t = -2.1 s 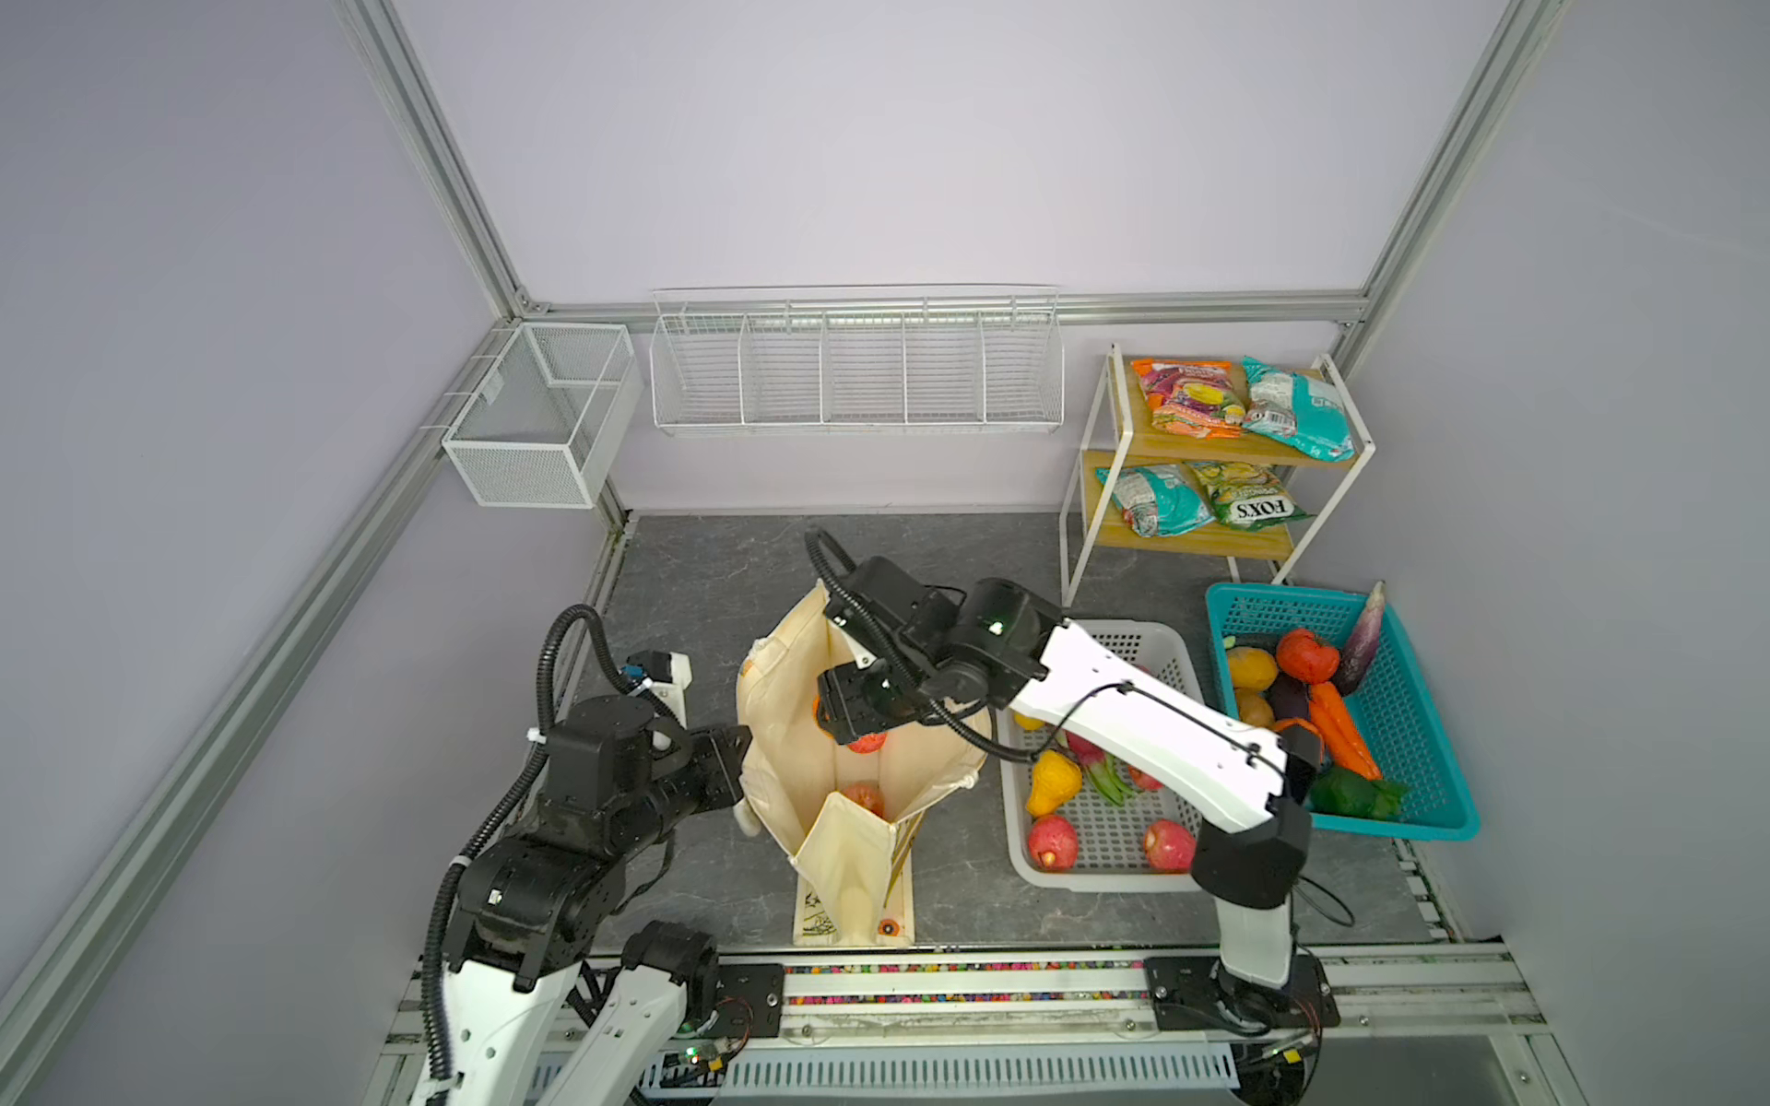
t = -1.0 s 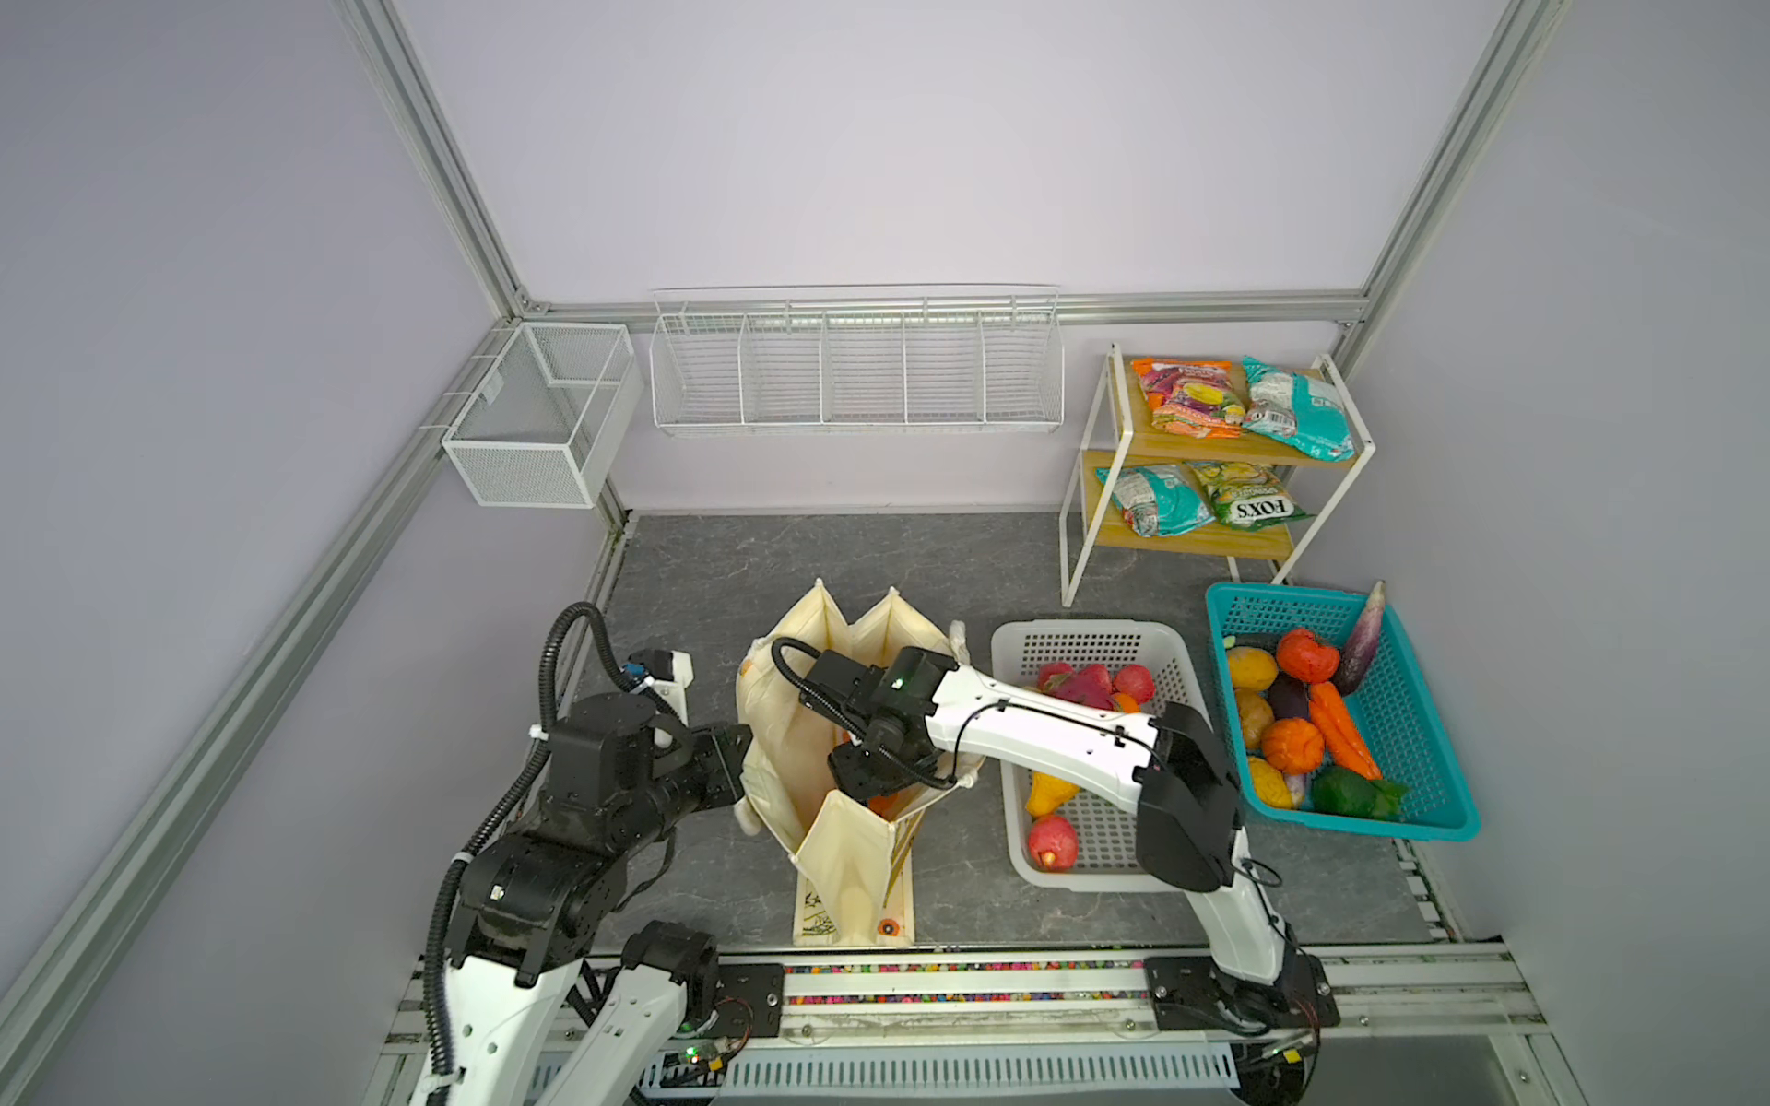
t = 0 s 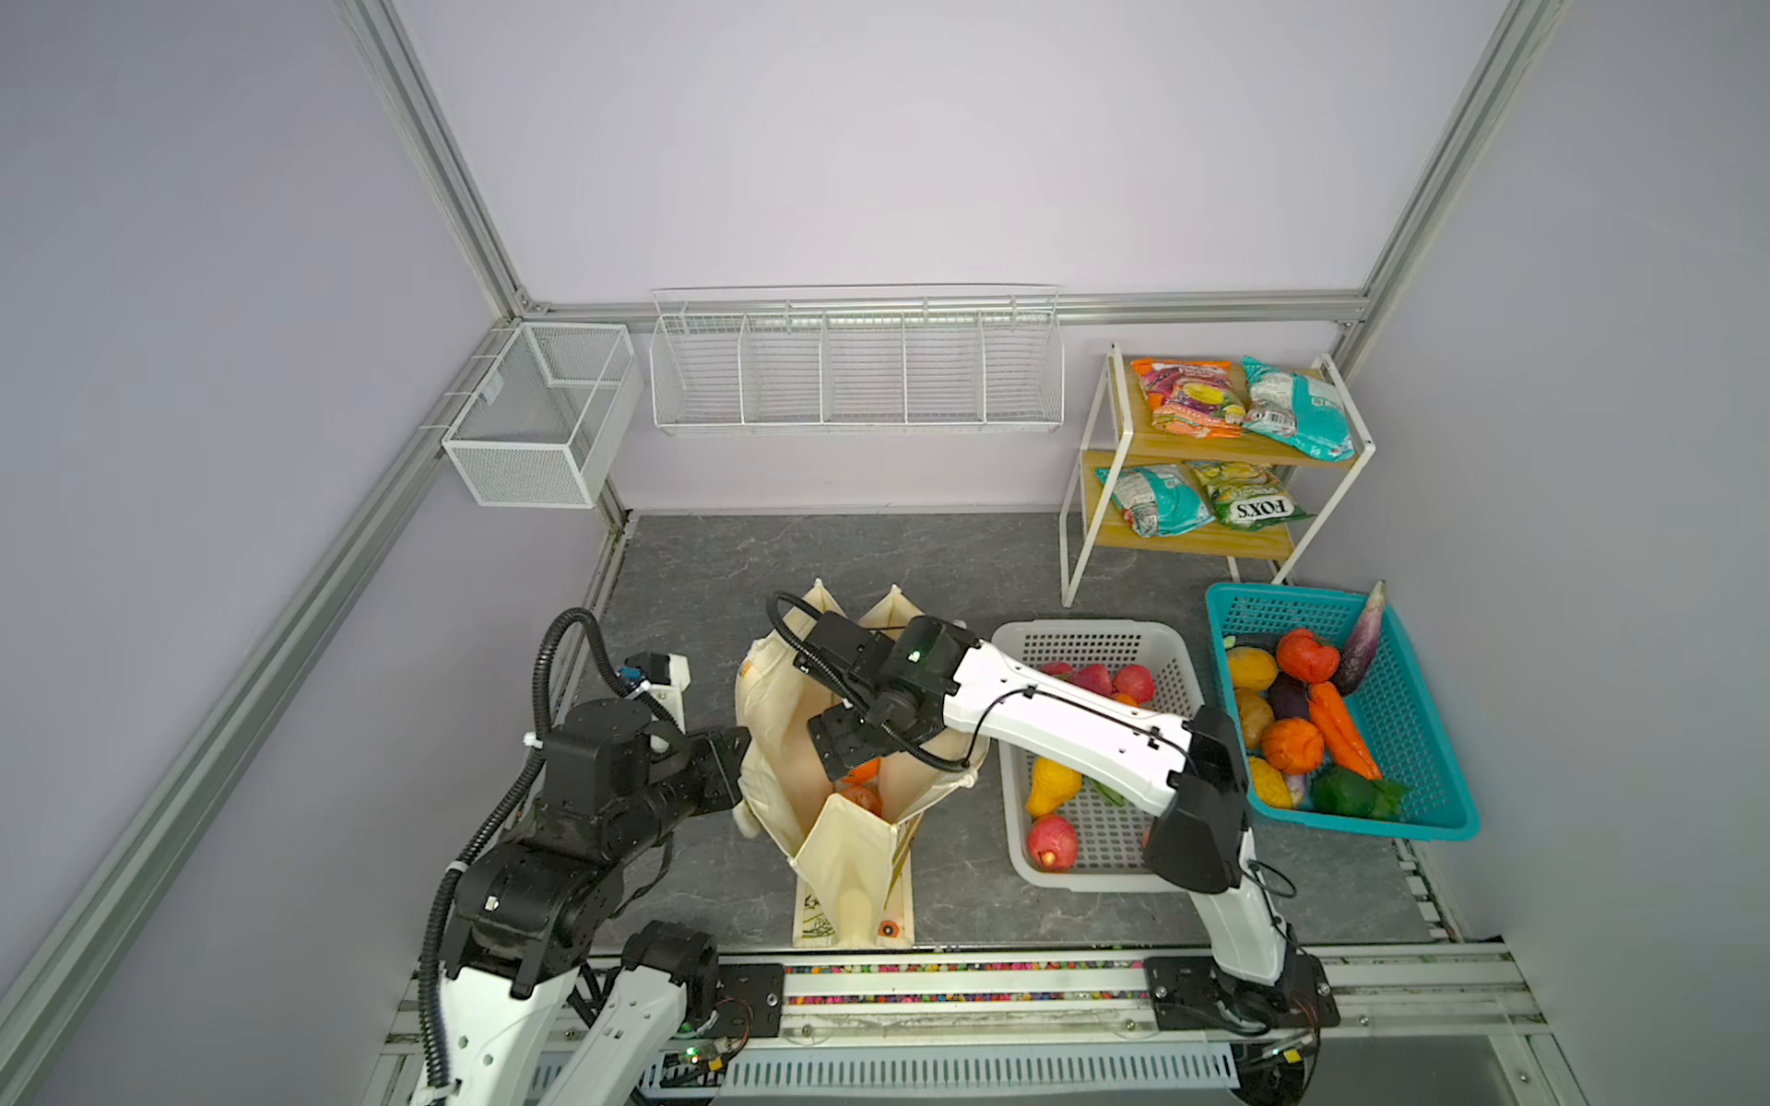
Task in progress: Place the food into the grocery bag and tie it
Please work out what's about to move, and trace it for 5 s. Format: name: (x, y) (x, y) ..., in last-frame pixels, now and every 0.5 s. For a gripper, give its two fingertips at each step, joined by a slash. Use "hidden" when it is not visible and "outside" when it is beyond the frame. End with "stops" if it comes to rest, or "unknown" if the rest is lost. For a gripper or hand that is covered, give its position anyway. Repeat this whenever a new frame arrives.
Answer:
robot's right gripper: (828, 758)/(890, 729) (840, 663)/(913, 632) (1022, 644)/(1100, 633) (1071, 701)/(1145, 705) (1059, 735)/(1125, 757) (1047, 760)/(1106, 794) (1038, 756)/(1093, 794) (1034, 758)/(1088, 796) stops

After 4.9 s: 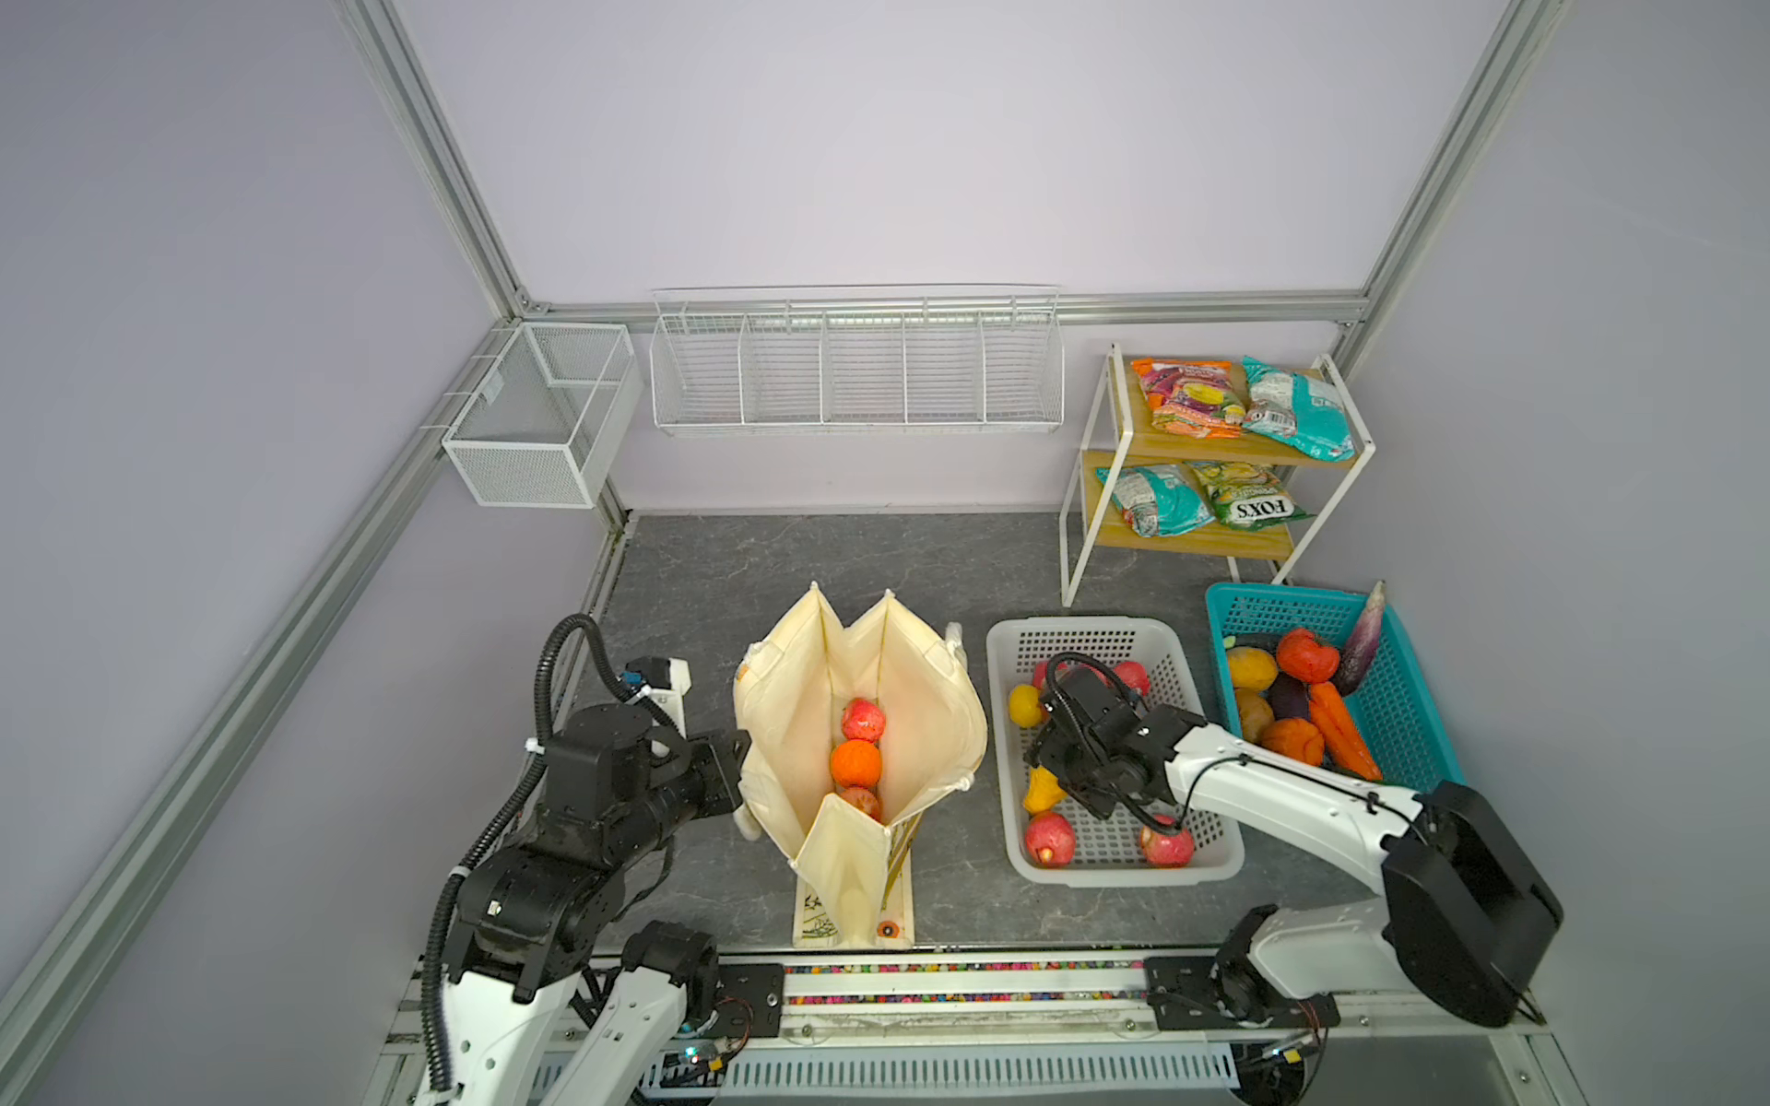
yellow pear: (1048, 780) (1053, 781) (1069, 766) (1082, 727) (1020, 698) (909, 703) (860, 731) (841, 766) (856, 781) (870, 794) (877, 794)
robot's right gripper: (1033, 754)/(1077, 789) (1041, 758)/(1076, 786) (1062, 746)/(1097, 775) (1096, 694)/(1131, 721) (1021, 673)/(1062, 686) (877, 691)/(924, 685) (818, 722)/(866, 709) (813, 776)/(859, 761) (825, 784)/(872, 767) (831, 799)/(893, 774) (832, 756)/(896, 731)

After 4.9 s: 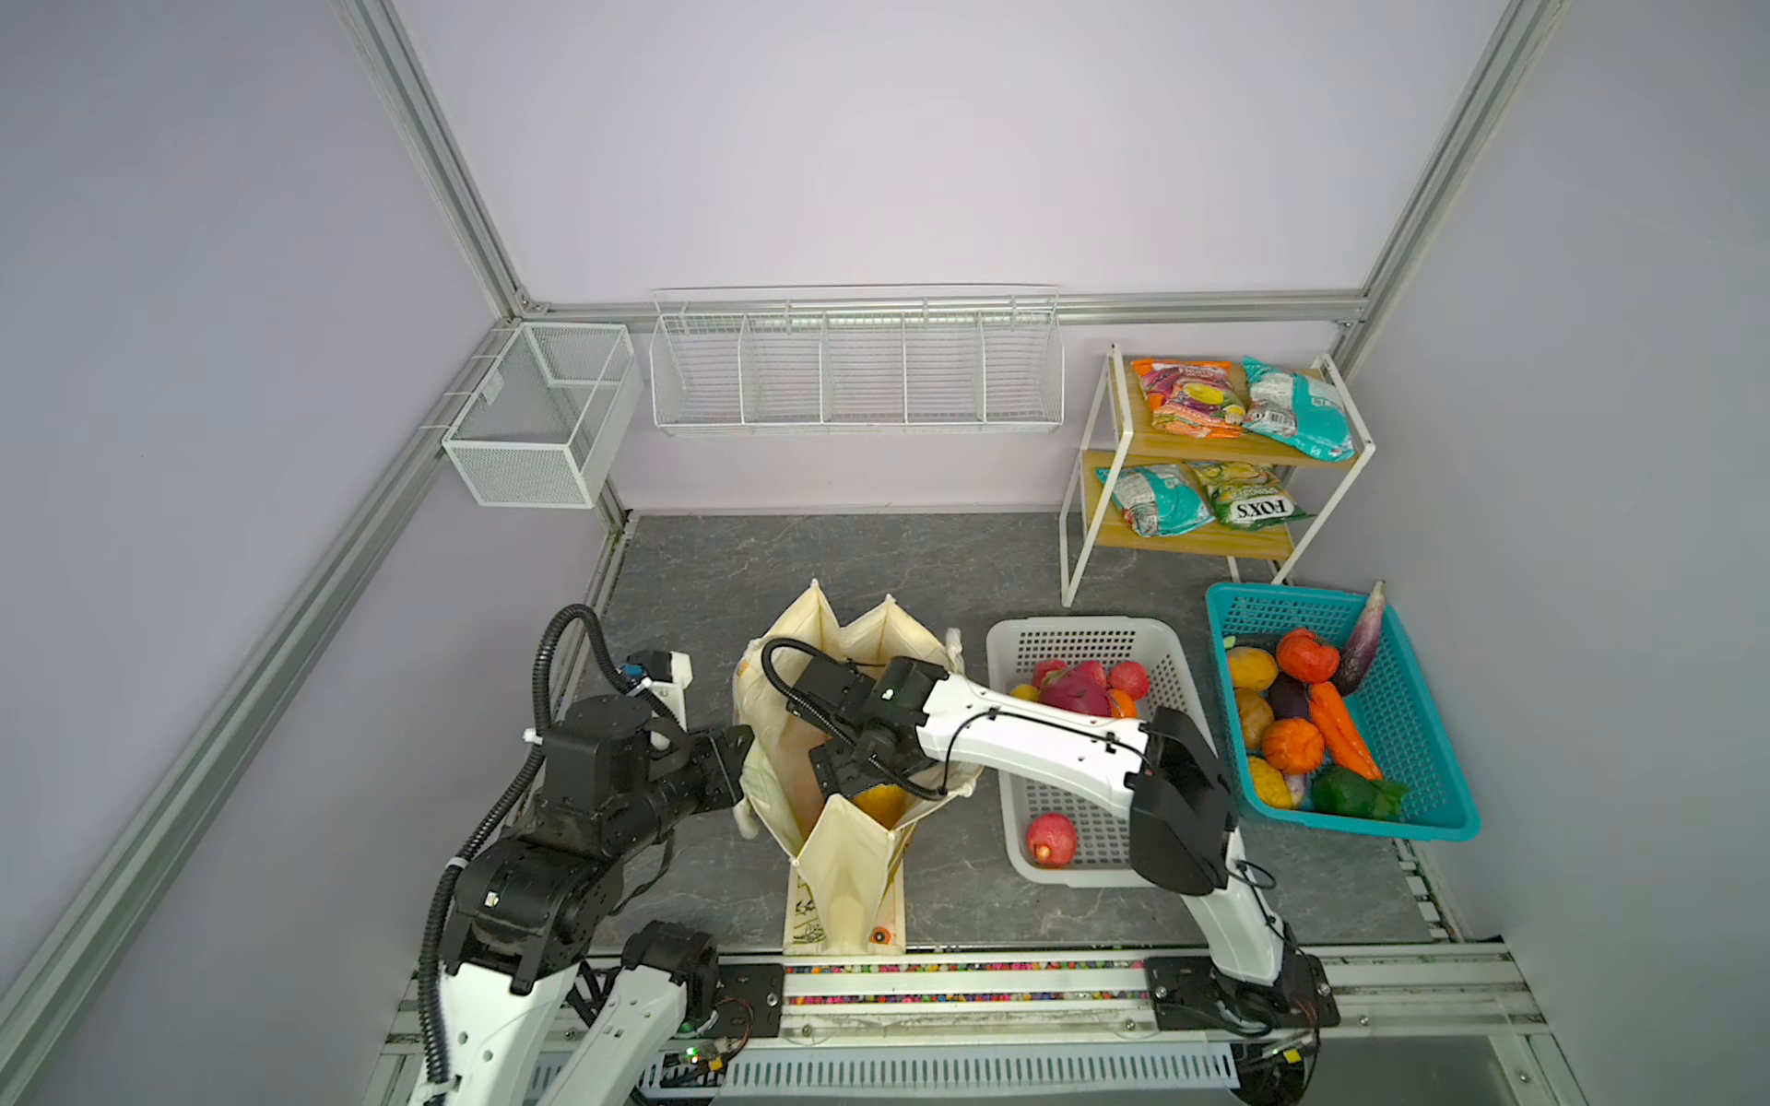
robot's right gripper: (834, 783)/(900, 757) (870, 669)/(944, 645) (1040, 709)/(1112, 694) (1112, 722)/(1189, 723) (1112, 724)/(1184, 741) (1076, 699)/(1143, 710) (1052, 718)/(1107, 691) (1040, 699)/(1090, 666) (1039, 698)/(1090, 670) (1045, 703)/(1099, 677) (1056, 702)/(1094, 685)

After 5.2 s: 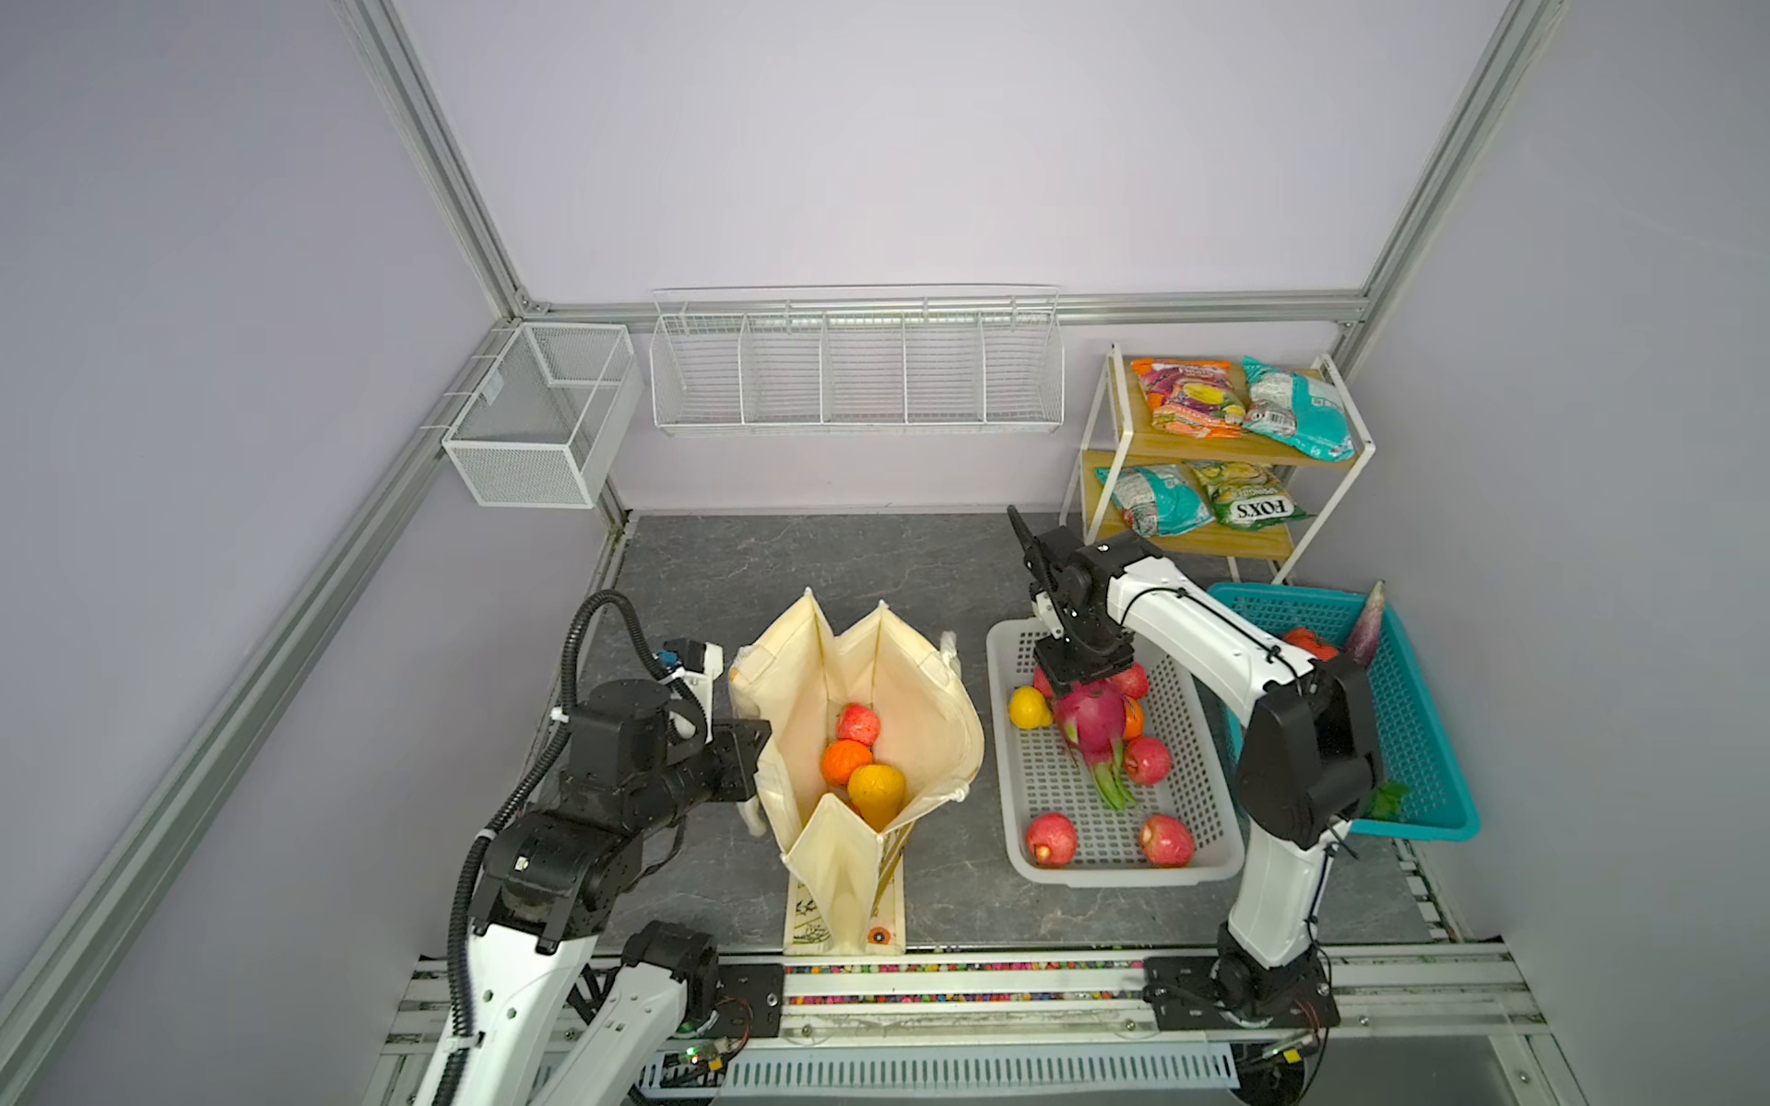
pink dragon fruit: (1092, 724) (1060, 660) (971, 675) (867, 709) (851, 736) (846, 748) (837, 747) stops
robot's right gripper: (1058, 693)/(1095, 677) (1036, 628)/(1077, 610) (919, 588)/(958, 561) (814, 665)/(848, 636) (816, 707)/(848, 679) (811, 725)/(844, 699) (799, 722)/(851, 684) (795, 691)/(849, 650) (888, 583)/(957, 539) (1194, 597)/(1272, 605) (1306, 655)/(1370, 698)

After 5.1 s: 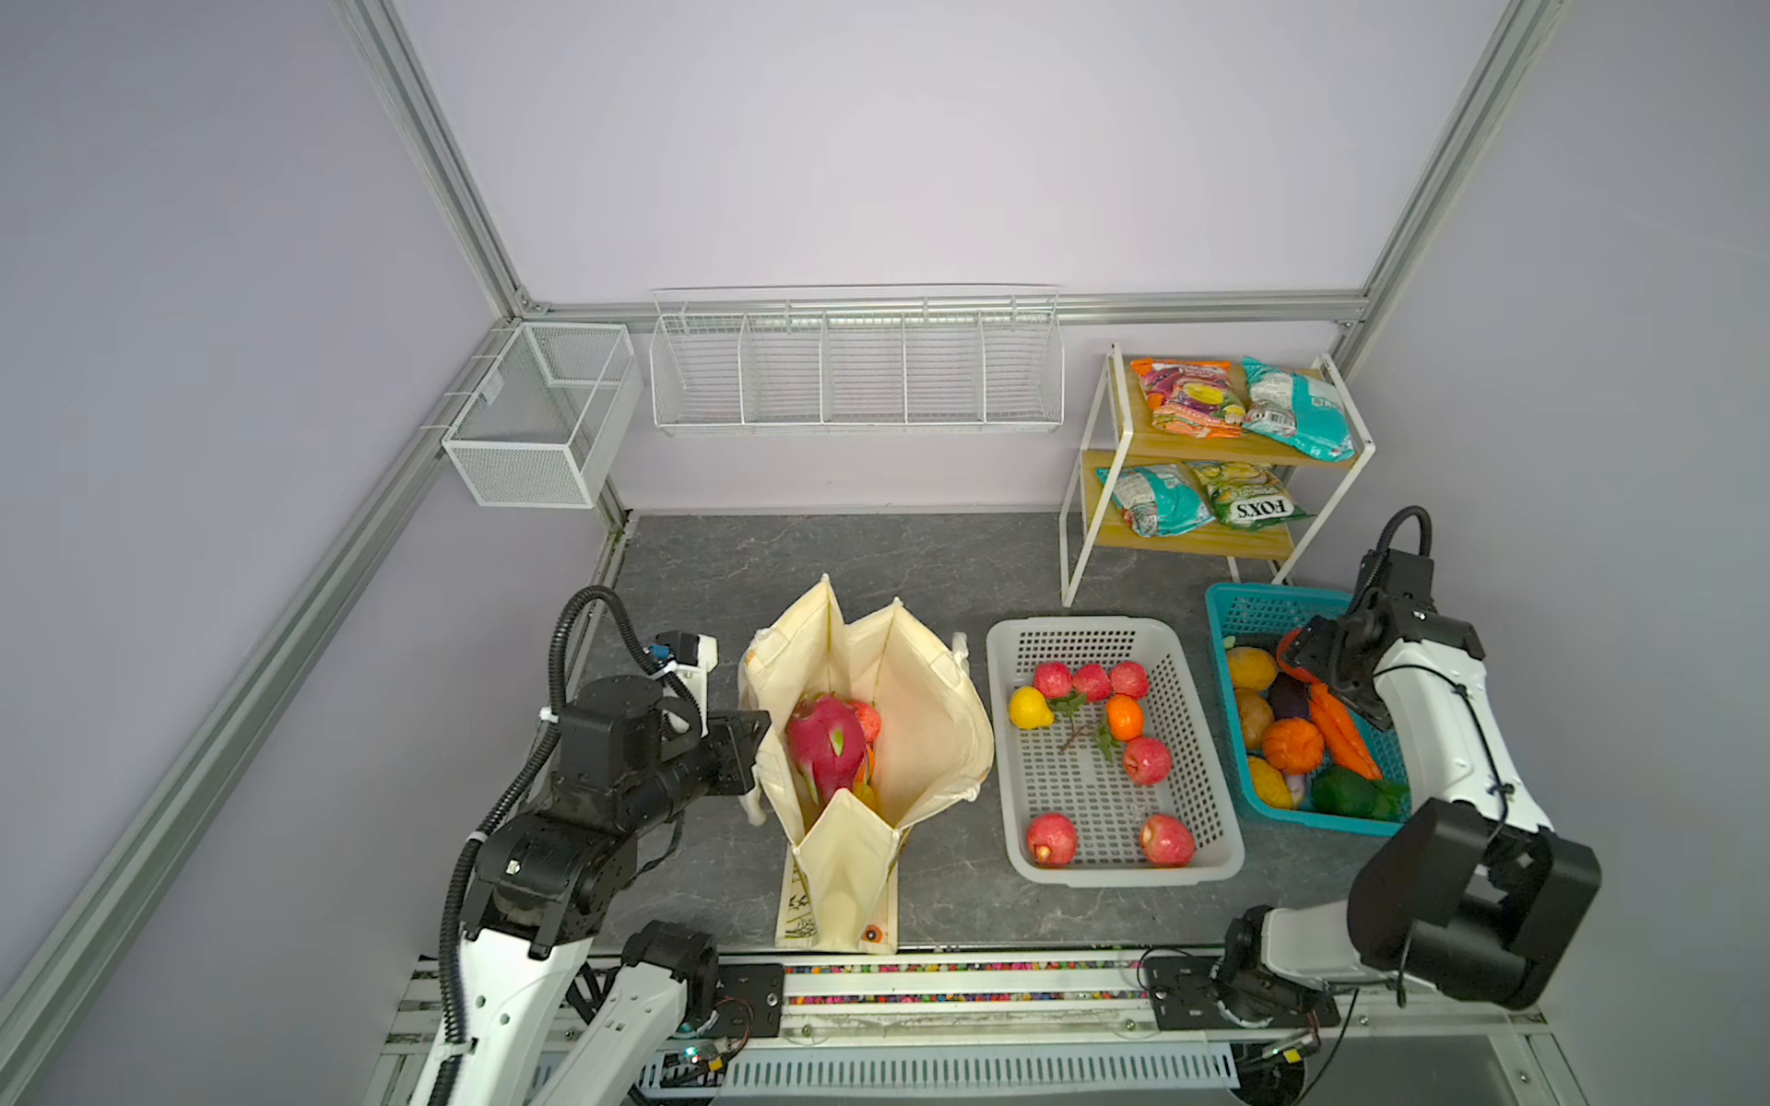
small orange pumpkin: (1292, 747) (1292, 747) (1292, 747) (1283, 742) (1281, 740) (1282, 741) (1281, 741) (1284, 736) (1285, 713) (1220, 659) (1019, 640)
robot's right gripper: (1304, 661)/(1367, 704) (1288, 686)/(1345, 731) (1270, 701)/(1329, 752) (1277, 711)/(1313, 744) (1288, 682)/(1317, 710) (1281, 677)/(1341, 730) (1265, 716)/(1323, 760) (1257, 718)/(1312, 758) (1266, 714)/(1307, 746) (1246, 610)/(1287, 641) (955, 622)/(1001, 619)

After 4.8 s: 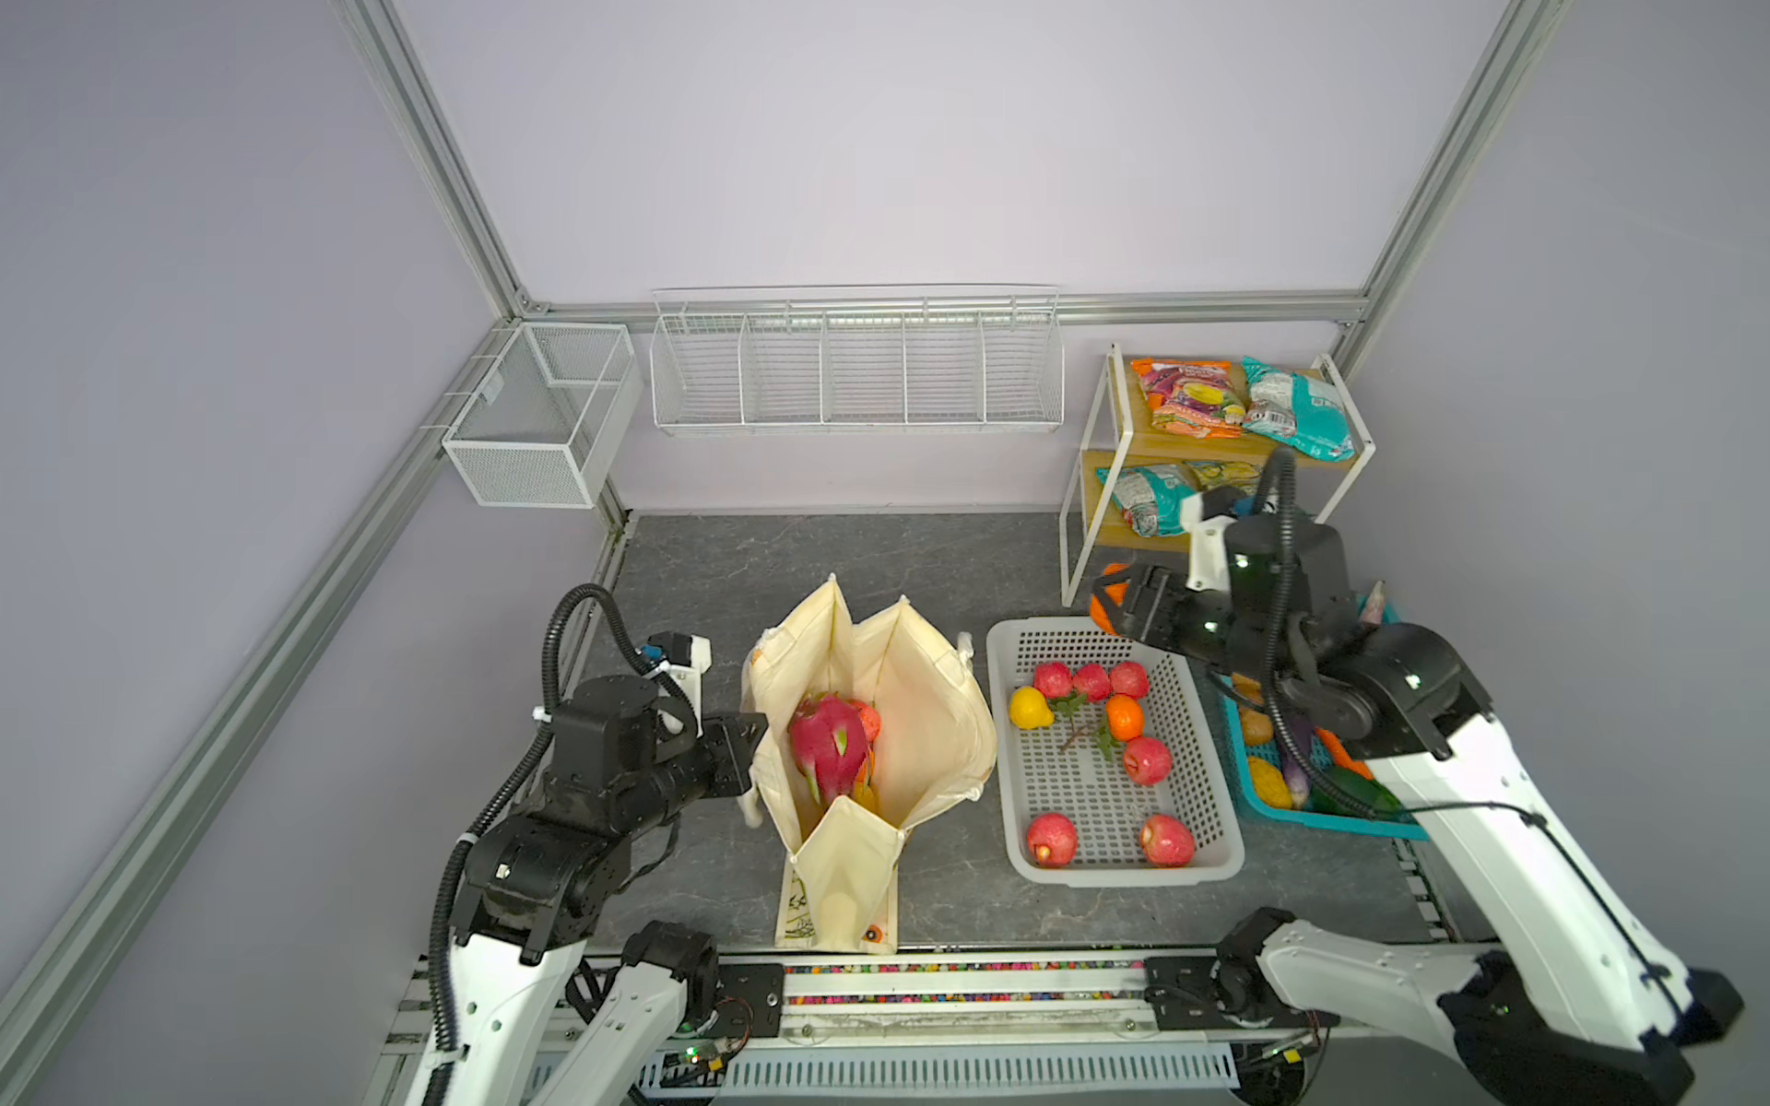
small orange pumpkin: (1120, 597) (868, 705) (849, 741) hidden hidden hidden hidden (893, 770) (896, 770) (885, 785) (885, 785)
robot's right gripper: (1097, 585)/(1140, 599) (833, 706)/(878, 689) (816, 746)/(858, 727) (813, 744)/(853, 724) (840, 756)/(880, 733) (844, 782)/(880, 755) (853, 776)/(896, 747) (867, 759)/(928, 720) (867, 696)/(933, 659) (1032, 600)/(1110, 586) (1212, 612)/(1289, 639)

